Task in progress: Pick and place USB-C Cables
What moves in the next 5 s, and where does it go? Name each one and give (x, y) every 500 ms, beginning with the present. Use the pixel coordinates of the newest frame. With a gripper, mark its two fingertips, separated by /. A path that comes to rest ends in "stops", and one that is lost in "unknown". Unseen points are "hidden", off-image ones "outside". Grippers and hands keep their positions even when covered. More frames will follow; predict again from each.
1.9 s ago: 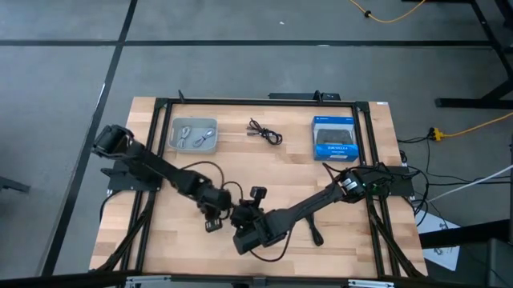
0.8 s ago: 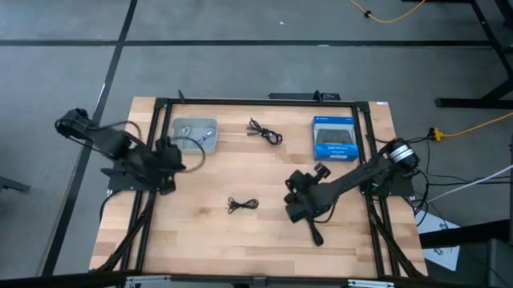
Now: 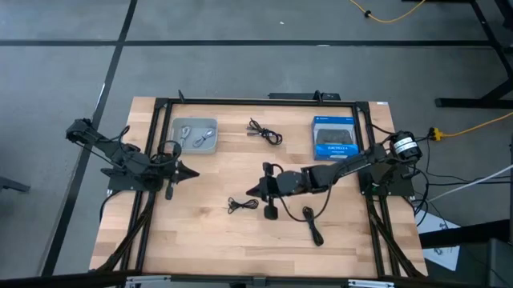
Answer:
small thin black bundled cable: (243, 206) (243, 206) (243, 206) (234, 187) (225, 168) (197, 141) (195, 140) (197, 146) stops
robot's right gripper: (246, 194)/(246, 193) (245, 196)/(245, 186) (247, 208)/(246, 197) (248, 209)/(248, 199) (236, 190)/(236, 190) (200, 140)/(200, 139) (200, 138)/(201, 135) (196, 137)/(198, 130) (225, 149)/(226, 140) (249, 162)/(251, 152) (262, 168)/(263, 158)

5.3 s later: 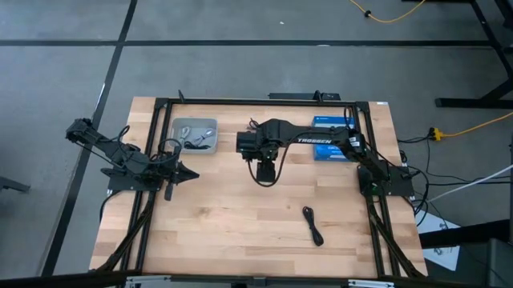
robot's right gripper: (264, 167)/(265, 157) (273, 174)/(273, 164) (316, 199)/(316, 190) (308, 202)/(308, 192) (302, 198)/(301, 188) (302, 198)/(301, 189) (302, 198)/(301, 189) (302, 198)/(301, 189) (302, 198)/(301, 189) (299, 192)/(299, 182) (290, 168)/(294, 159)

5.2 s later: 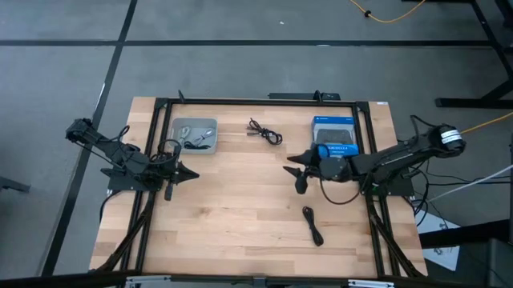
robot's left gripper: (199, 176)/(199, 176) (199, 176)/(199, 176) (199, 176)/(199, 176) (200, 176)/(200, 176) (200, 165)/(200, 165) (207, 164)/(207, 164) (219, 161)/(219, 161) (224, 164)/(224, 164) stops
robot's right gripper: (283, 167)/(287, 158) (275, 155)/(279, 146) (276, 165)/(279, 157) (276, 171)/(278, 164) (281, 192)/(282, 185) (284, 206)/(284, 199) (294, 181)/(296, 174) (309, 159)/(313, 152) (312, 162)/(317, 156) (311, 187)/(315, 182) (309, 217)/(313, 212)

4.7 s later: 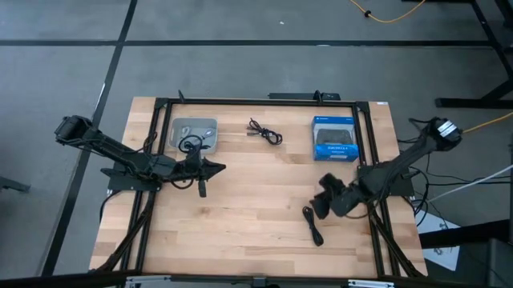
long tightly bundled black cable: (313, 226) (313, 226) (313, 226) (292, 189) (244, 141) (208, 130) (196, 139) stops
robot's left gripper: (226, 167)/(226, 167) (226, 167)/(226, 167) (226, 167)/(226, 167) (226, 166)/(226, 166) (223, 187)/(223, 187) stops
robot's right gripper: (310, 202)/(314, 197) (312, 223)/(318, 217) (312, 229)/(318, 224) (291, 189)/(293, 186) (236, 144)/(237, 141) (202, 130)/(203, 127) (194, 134)/(197, 126) (199, 133)/(202, 123) (258, 133)/(259, 123) (270, 131)/(272, 123) (273, 136)/(275, 129)

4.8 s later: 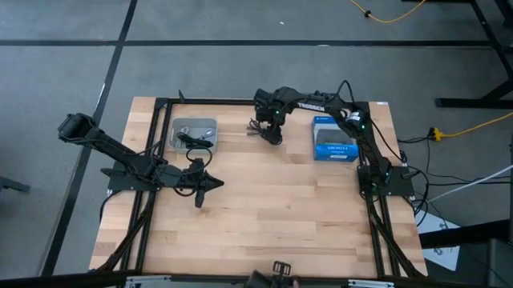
loosely bundled black cable: (265, 133) (264, 132) (245, 120) (213, 103) (201, 114) (193, 124) (193, 134) stops
robot's left gripper: (224, 184)/(224, 184) (224, 183)/(224, 183) (224, 183)/(224, 183) (224, 183)/(224, 183) (224, 181)/(224, 181) (225, 179)/(225, 179) (225, 179)/(225, 179) (224, 178)/(224, 178) (223, 177)/(223, 177) (223, 176)/(223, 176) (207, 162)/(207, 162)
robot's right gripper: (272, 133)/(274, 126) (274, 140)/(276, 134) (266, 125)/(266, 124) (216, 112)/(216, 110) (210, 116)/(211, 115) (201, 126)/(202, 125) (197, 132)/(200, 124) (216, 130)/(220, 123) (249, 152)/(252, 143) (284, 172)/(284, 162) (318, 191)/(314, 180)

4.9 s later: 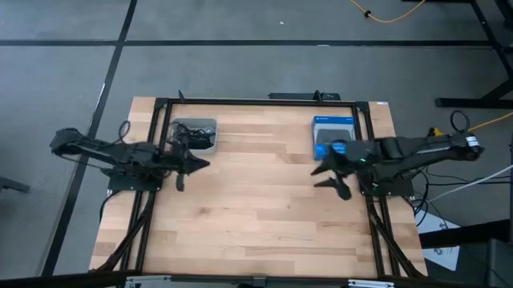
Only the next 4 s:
robot's right gripper: (313, 185)/(310, 175) (328, 184)/(325, 173) (335, 180)/(332, 170) (325, 180)/(323, 170) (325, 181)/(322, 170) stops

